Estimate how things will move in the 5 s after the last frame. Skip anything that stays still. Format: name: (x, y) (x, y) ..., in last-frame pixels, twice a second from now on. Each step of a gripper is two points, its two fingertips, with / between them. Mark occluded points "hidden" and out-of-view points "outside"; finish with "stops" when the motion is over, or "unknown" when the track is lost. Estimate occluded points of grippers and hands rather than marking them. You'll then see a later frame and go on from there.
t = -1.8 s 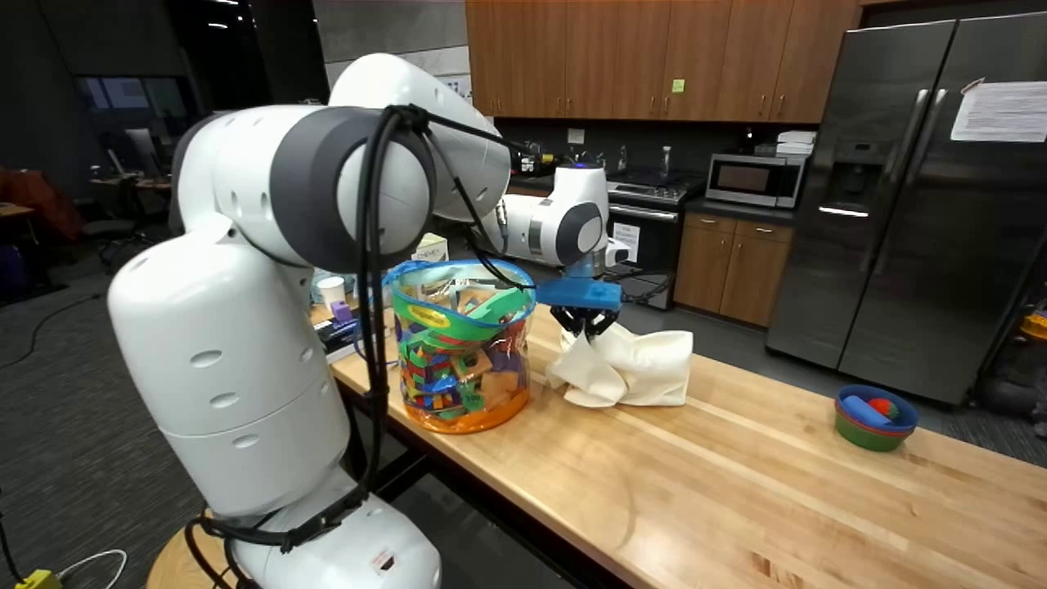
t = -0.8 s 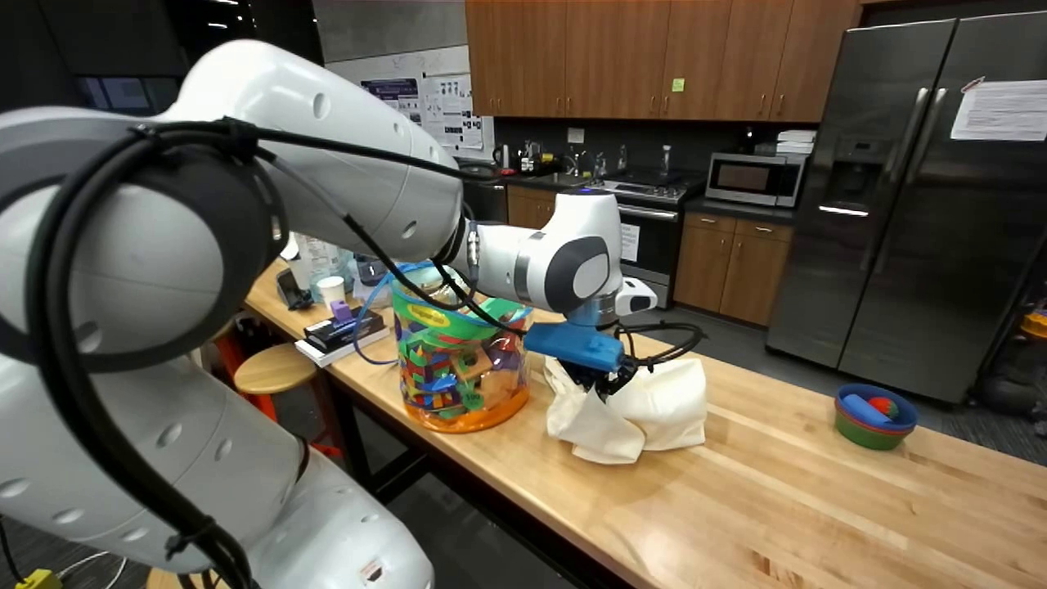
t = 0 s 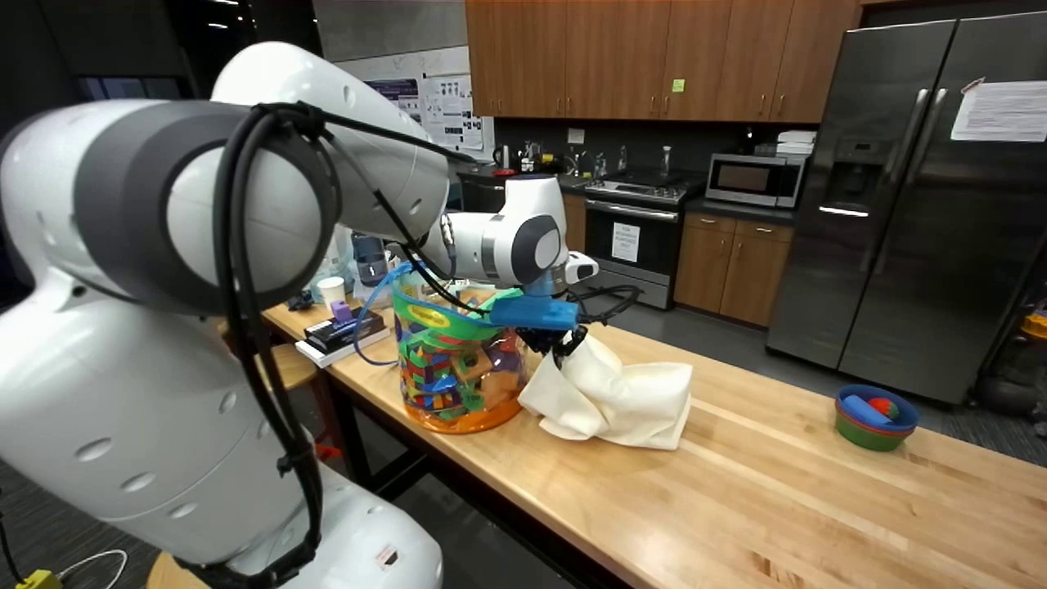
cream canvas tote bag: (607, 394) (595, 376) (589, 363) (592, 358) (596, 354) (627, 357) (657, 369) (670, 397) (675, 442) (655, 461) (613, 439)
clear bag of colourful toy blocks: (461, 347) (452, 342) (446, 338) stops
gripper: (557, 370)/(555, 370) (548, 343)/(546, 343) (538, 322)/(536, 323) (530, 311)/(528, 311) (544, 310)/(542, 310) (590, 329)/(588, 329) (632, 350)/(630, 350) (652, 399)/(649, 398) (633, 475)/(631, 473) (570, 473)/(568, 472) (524, 412)/(522, 412)

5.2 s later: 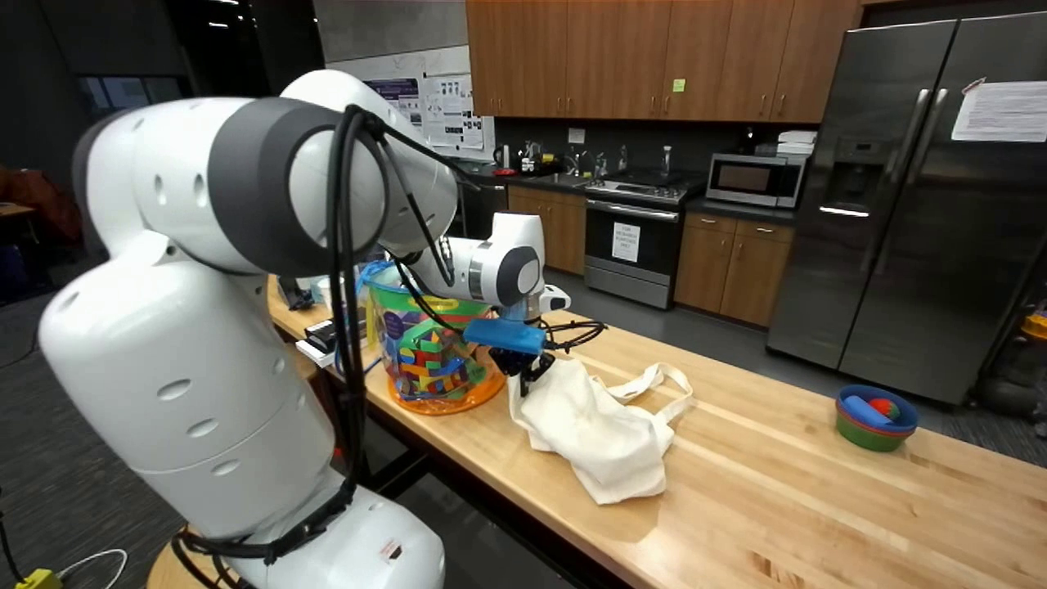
cream canvas tote bag: (595, 427) (636, 426) (676, 425) (725, 438) (788, 479) (804, 515) (795, 536) (768, 529) (705, 491) (663, 453) (653, 424)
gripper: (524, 395)/(522, 394) (557, 370)/(555, 370) (601, 369)/(599, 369) (652, 385)/(650, 384) (698, 431)/(696, 430) (711, 497)/(709, 495) (719, 572)/(716, 569) (656, 523)/(653, 521) (607, 451)/(605, 450) (577, 405)/(575, 405) (588, 380)/(586, 380)

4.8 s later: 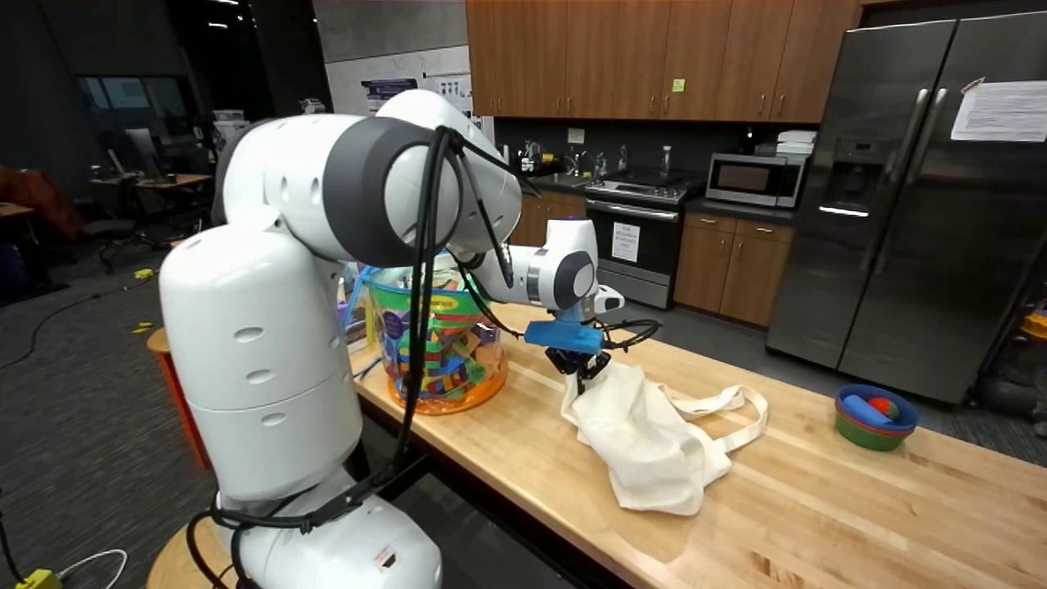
cream canvas tote bag: (651, 435) (654, 407) (654, 373) (646, 334) (642, 303) (648, 298) (640, 317) (603, 361) (575, 400) (578, 430) (600, 465)
gripper: (580, 392)/(578, 392) (602, 355)/(600, 355) (615, 313)/(613, 313) (617, 274)/(615, 274) (630, 238)/(628, 238) (640, 224)/(638, 224) (624, 250)/(622, 251) (588, 292)/(586, 293) (557, 323)/(555, 323) (544, 381)/(542, 380) (579, 423)/(577, 422)

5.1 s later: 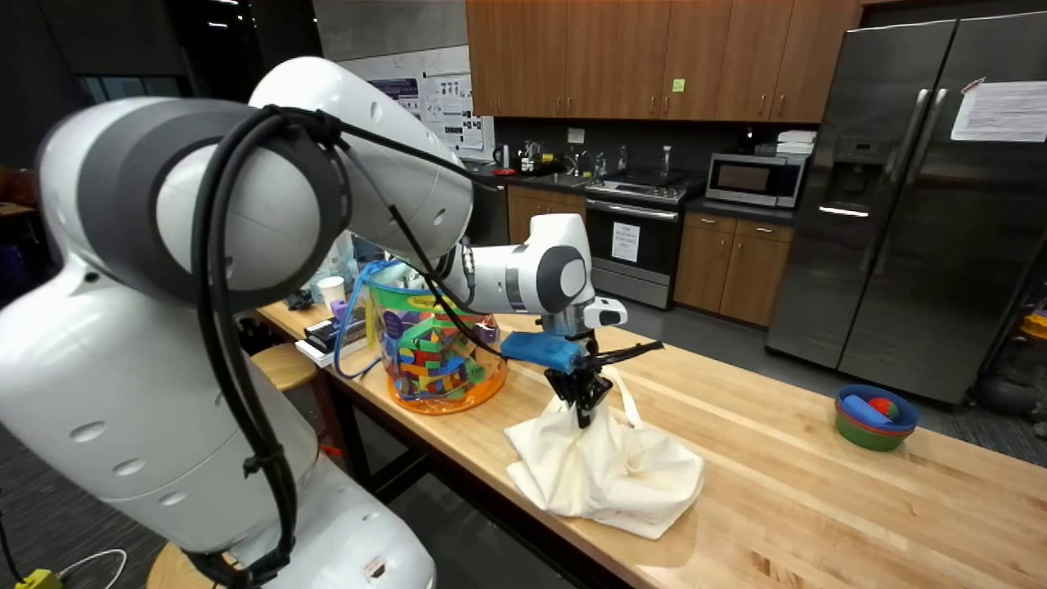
cream canvas tote bag: (605, 470) (641, 508) (683, 516) (710, 477) (699, 422) (667, 380) (633, 364) (615, 368) (602, 372) (596, 393) (614, 430)
gripper: (584, 426)/(582, 425) (619, 463)/(617, 461) (665, 473)/(663, 472) (686, 410)/(683, 409) (676, 359)/(674, 359) (635, 323)/(633, 323) (596, 321)/(594, 321) (561, 344)/(559, 344) (544, 383)/(542, 383) (538, 422)/(536, 421) (552, 476)/(550, 475)

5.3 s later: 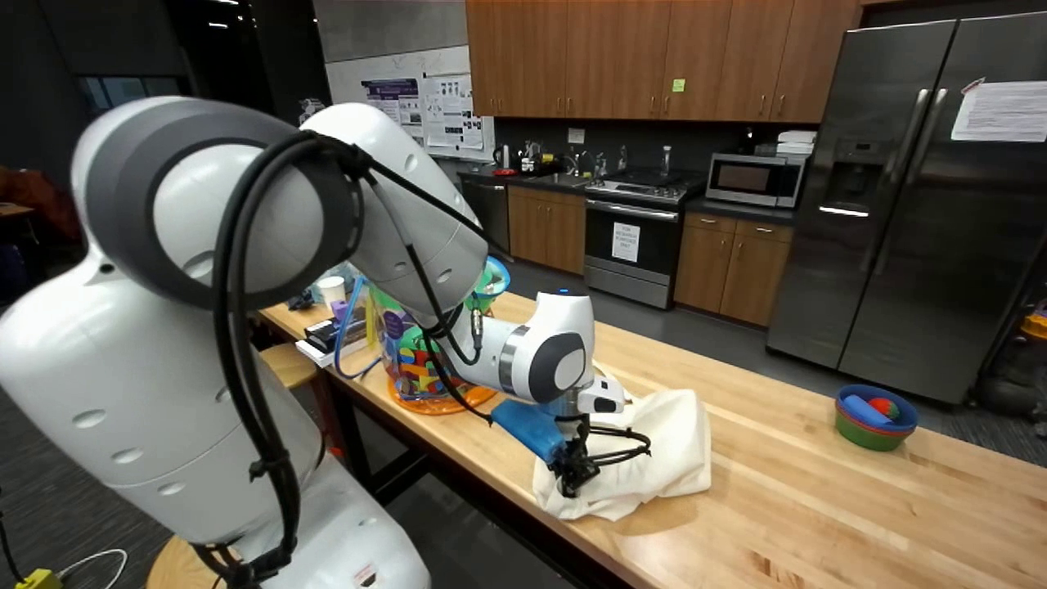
cream canvas tote bag: (628, 452) (689, 504) (723, 508) (748, 473) (728, 434) (678, 397) (647, 377) (644, 382) (641, 388) (642, 404) (645, 425)
gripper: (568, 500)/(566, 498) (619, 553)/(617, 551) (643, 555)/(641, 553) (655, 465)/(653, 463) (652, 394)/(650, 394) (618, 355)/(616, 355) (575, 343)/(573, 343) (558, 353)/(556, 353) (578, 389)/(576, 388) (588, 431)/(587, 430) (593, 463)/(584, 456)

